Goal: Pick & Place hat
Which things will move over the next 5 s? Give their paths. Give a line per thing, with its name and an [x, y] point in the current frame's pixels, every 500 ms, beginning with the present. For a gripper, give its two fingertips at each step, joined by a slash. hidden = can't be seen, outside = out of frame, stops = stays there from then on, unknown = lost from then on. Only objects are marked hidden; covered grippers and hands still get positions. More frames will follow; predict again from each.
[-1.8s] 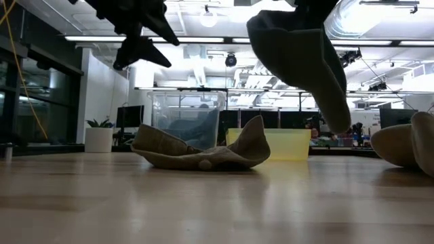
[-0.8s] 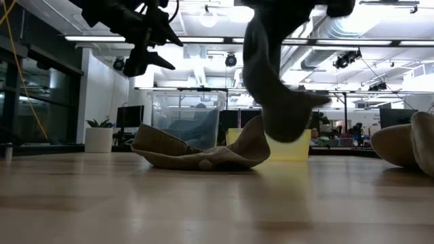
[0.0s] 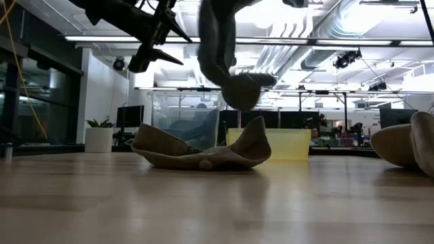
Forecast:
dark gray baseball cap: [228, 57] [214, 52] [212, 58] [209, 59] [206, 60] [205, 58] [203, 55] [203, 54] [205, 54] [208, 53] [215, 49]
robot's left gripper: [183, 61]/[192, 43] [193, 67]/[202, 49] [178, 67]/[190, 50] [190, 58]/[191, 41] [198, 56]/[185, 51] [196, 42]/[178, 36] [211, 47]/[194, 44] [206, 47]/[187, 41] [205, 46]/[186, 39] [202, 16]/[181, 3] [197, 17]/[183, 7]
robot's right gripper: [226, 19]/[226, 19] [214, 6]/[213, 6] [207, 7]/[207, 7] [202, 8]/[201, 7] [198, 5]/[198, 5] [198, 7]/[197, 7] [196, 9]/[196, 9] [196, 8]/[196, 8] outside outside outside

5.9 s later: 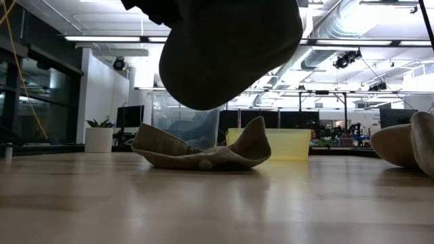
dark gray baseball cap: [228, 42] [230, 49] [226, 60] [223, 55] [221, 44] [220, 45] [222, 47] [224, 48] [226, 48] [228, 46] [230, 44]
robot's left gripper: [185, 15]/[185, 15] [188, 23]/[188, 23] [189, 41]/[189, 41] [193, 37]/[193, 37] [189, 17]/[189, 17] [187, 29]/[187, 29] [188, 32]/[188, 32] [187, 35]/[187, 35] [191, 32]/[191, 32] [195, 30]/[195, 30] [196, 29]/[196, 29]
robot's right gripper: outside [207, 2]/outside [228, 6]/outside outside outside/[261, 1] outside/[263, 13] [257, 25]/[255, 33] [249, 45]/[251, 50] [244, 43]/[247, 52] [241, 45]/[245, 54] [239, 49]/[239, 50]

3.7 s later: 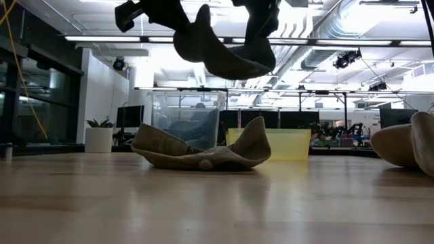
dark gray baseball cap: [225, 49] [227, 47] [229, 45] [231, 45] [235, 50] [238, 55] [238, 59] [227, 54] [215, 49] [204, 58] [200, 68]
robot's left gripper: [189, 33]/[189, 33] [193, 31]/[193, 31] [196, 29]/[196, 29] [196, 30]/[196, 30] [196, 30]/[196, 30] [198, 28]/[194, 31] [178, 24]/[174, 30] [147, 17]/[148, 17] [152, 28]/[157, 26] [145, 37]/[155, 35] [139, 41]/[150, 41]
robot's right gripper: [249, 44]/[251, 51] [242, 45]/[246, 53] [241, 47]/[244, 53] [238, 49]/[239, 49] [238, 49]/[238, 49] [239, 49]/[239, 49] [242, 53]/[242, 54] [232, 49]/[232, 50] [221, 42]/[222, 42] [214, 55]/[214, 56] [216, 62]/[217, 63]

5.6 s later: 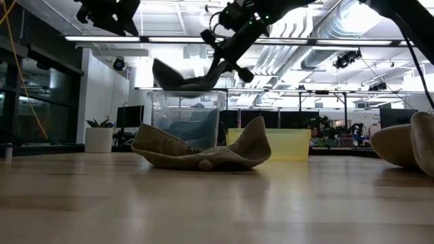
dark gray baseball cap: [186, 79] [192, 94] [198, 110] [201, 116] [201, 116] [201, 116] [200, 122] stops
robot's left gripper: [127, 35]/[138, 35] [126, 38]/[137, 37] [125, 39]/[136, 39] [124, 40]/[135, 40] [124, 41]/[135, 40] [125, 43]/[135, 41] [123, 44]/[133, 44] [122, 45]/[132, 45] [117, 48]/[127, 47] [112, 53]/[120, 47] [116, 50]/[121, 42]
robot's right gripper: [205, 77]/[206, 78] [206, 85]/[206, 85] [206, 85]/[211, 89] [208, 75]/[218, 85] [217, 59]/[217, 60] [213, 70]/[213, 70] [215, 96]/[215, 96] [217, 91]/[217, 91] [233, 60]/[233, 60] [240, 40]/[240, 40] [231, 30]/[231, 30]

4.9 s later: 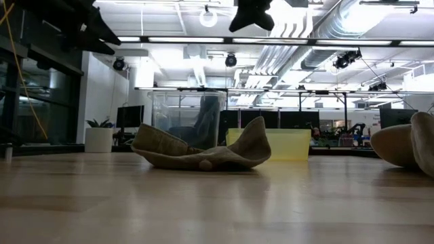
robot's left gripper: [115, 51]/[121, 43] [117, 49]/[122, 41] [121, 44]/[124, 33] [125, 40]/[124, 21] [124, 56]/[126, 35] [121, 101]/[132, 87] [145, 116]/[154, 107] [152, 125]/[156, 121] [152, 118]/[155, 119] [146, 138]/[146, 142] [158, 141]/[164, 146]
robot's right gripper: [232, 30]/[232, 30] [254, 33]/[254, 33] [291, 5]/[292, 9] [293, 15]/[292, 30] [286, 56]/[292, 72] [294, 79]/[305, 92] [316, 87]/[325, 97] [321, 90]/[328, 98] stops

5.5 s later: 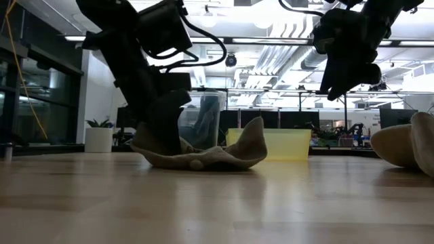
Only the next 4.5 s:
tan baseball cap: [199, 150] [203, 133] [207, 116] [215, 93] [224, 65] [231, 58] [232, 59] [237, 58] [249, 50] [255, 47]
robot's left gripper: [168, 151]/[178, 153] [168, 157]/[169, 157] [185, 123]/[185, 123] [209, 71]/[209, 71] [212, 47]/[212, 47] [225, 38]/[225, 38] [223, 42]/[223, 42] [227, 42]/[227, 42] [237, 33]/[237, 33] [238, 35]/[238, 35]
robot's right gripper: [324, 89]/[330, 98] [321, 85]/[328, 96] [305, 65]/[312, 81] [292, 58]/[297, 73] [280, 51]/[287, 66] [272, 45]/[278, 58] [271, 47]/[278, 63] [265, 47]/[274, 65] [262, 42]/[270, 61] [263, 45]/[270, 58]

